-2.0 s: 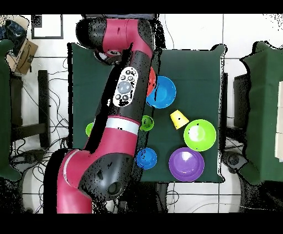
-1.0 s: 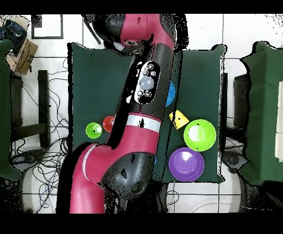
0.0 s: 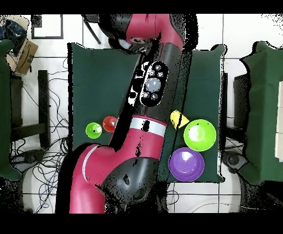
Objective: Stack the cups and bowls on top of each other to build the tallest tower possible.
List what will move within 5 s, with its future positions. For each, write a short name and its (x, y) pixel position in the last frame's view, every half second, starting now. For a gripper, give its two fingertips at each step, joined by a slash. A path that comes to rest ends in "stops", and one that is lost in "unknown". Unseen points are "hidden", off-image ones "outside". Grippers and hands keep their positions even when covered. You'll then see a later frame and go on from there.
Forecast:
large red bowl: hidden hidden (168, 69) (168, 70) (164, 70) (165, 77) (166, 86) (163, 89) stops
gripper: (151, 50)/(151, 50) (155, 51)/(155, 51) (159, 53)/(159, 53) (159, 52)/(159, 52) (156, 53)/(156, 53) (156, 62)/(156, 62) (159, 68)/(164, 73) (159, 66)/(165, 72) (157, 65)/(164, 70) (149, 61)/(156, 67) (150, 61)/(157, 67)

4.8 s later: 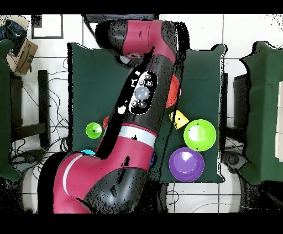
gripper: (149, 60)/(156, 66) (152, 64)/(158, 71) (152, 78)/(158, 84) (156, 88)/(165, 93) (163, 94)/(172, 99) (171, 101)/(179, 106) (178, 110)/(186, 114) (178, 120)/(186, 123) (180, 127)/(182, 128) (180, 131)/(180, 131) (176, 130)/(184, 132)

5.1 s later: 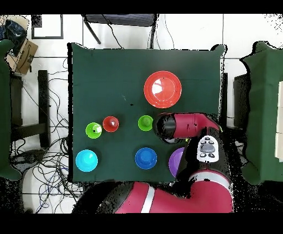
large green bowl: (202, 134) (201, 134) (201, 134) (204, 133) (211, 131) (218, 128) stops
gripper: (177, 129)/(185, 132) (178, 128)/(186, 130) (177, 127)/(185, 129) (184, 132)/(184, 132) (189, 138)/(189, 138) (193, 137)/(199, 139) (194, 137)/(202, 140) (193, 138)/(201, 141) (195, 133)/(203, 135) (199, 123)/(207, 126) (206, 116)/(214, 119)

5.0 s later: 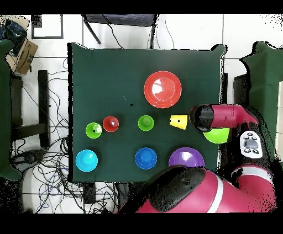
large green bowl: (218, 128) (219, 129) (232, 121) (229, 123) (215, 122) (205, 117) (196, 111) (185, 105) (173, 101) (165, 95) (162, 93)
gripper: (206, 116)/(215, 119) (210, 114)/(218, 117) (217, 116)/(218, 116) (213, 119)/(213, 119) (198, 116)/(198, 116) (192, 111)/(192, 111) (183, 101)/(183, 101) (171, 96)/(171, 96) (163, 94)/(163, 94) (156, 87)/(158, 88) (150, 86)/(160, 88)

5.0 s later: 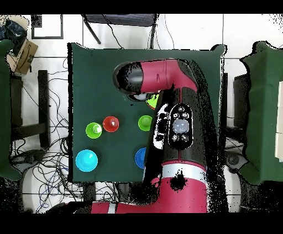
gripper: (151, 86)/(160, 88) (151, 85)/(160, 87) (153, 85)/(162, 87) (163, 92)/(172, 94) (175, 101)/(184, 103) (179, 112)/(188, 114) (176, 121)/(185, 123) (176, 130)/(184, 132) (178, 135)/(186, 137) (176, 139)/(184, 141) (174, 141)/(182, 143)

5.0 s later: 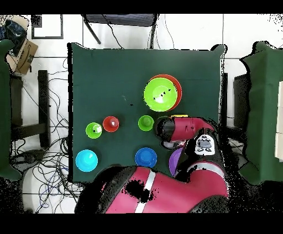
large purple bowl: (186, 164) (186, 164) (186, 164) (186, 164) (186, 164) (186, 164) (187, 163) hidden (196, 157) stops
gripper: (175, 141)/(182, 143) (177, 142)/(184, 144) (180, 143)/(188, 145) (182, 148)/(190, 150) (181, 148)/(189, 150) (179, 147)/(187, 149) (175, 150)/(183, 153) (171, 159)/(179, 161) (170, 161)/(178, 164) (171, 162)/(179, 164) (173, 162)/(180, 165)

